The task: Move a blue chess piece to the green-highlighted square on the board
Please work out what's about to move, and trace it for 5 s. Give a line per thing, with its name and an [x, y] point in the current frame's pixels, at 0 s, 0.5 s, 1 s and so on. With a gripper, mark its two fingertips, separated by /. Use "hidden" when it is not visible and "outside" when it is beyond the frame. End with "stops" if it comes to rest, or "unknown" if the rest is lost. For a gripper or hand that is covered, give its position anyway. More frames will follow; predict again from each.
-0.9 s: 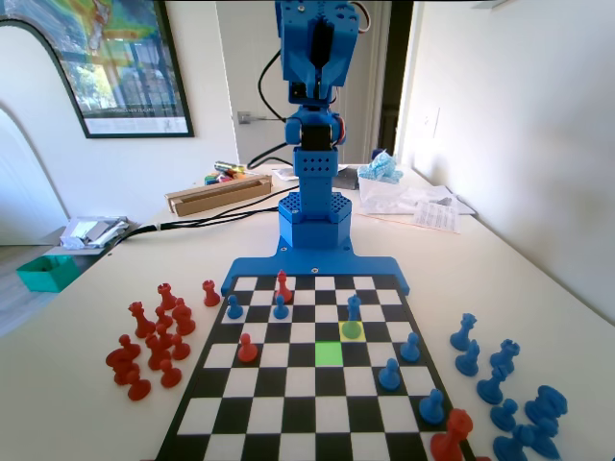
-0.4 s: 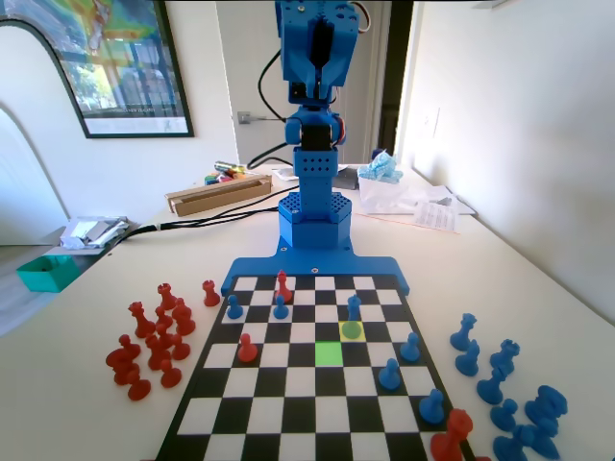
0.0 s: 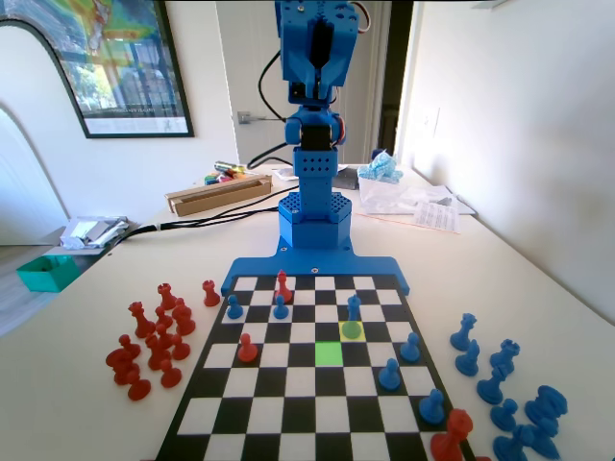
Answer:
gripper: [308, 122]/[319, 123] [309, 123]/[323, 124] [314, 122]/[314, 122] [324, 157]/[333, 157] [330, 264]/[346, 264] [337, 313]/[361, 314] [347, 324]/[369, 325] [348, 332]/[369, 332] [345, 334]/[359, 335] [343, 334]/[347, 334] [341, 342]/[346, 343]

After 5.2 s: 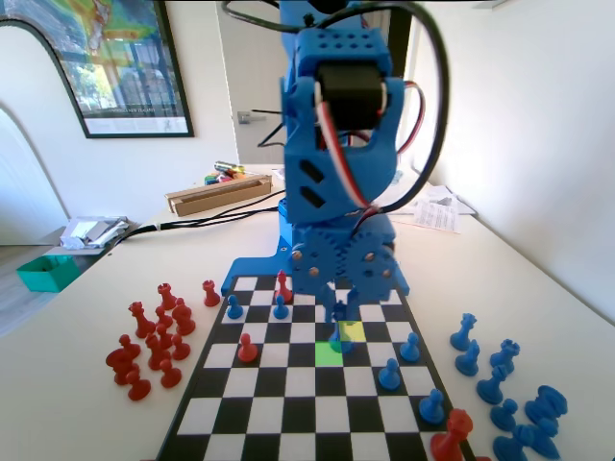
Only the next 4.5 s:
blue chess king: [341, 330] [328, 341] stops
gripper: [329, 348]/[335, 349] [316, 359]/[321, 359] [317, 355]/[323, 355] [318, 358]/[338, 361] [324, 335]/[357, 338] [329, 211]/[360, 211] [333, 144]/[342, 144] [331, 140]/[331, 140] [325, 131]/[325, 131] [314, 128]/[314, 128]

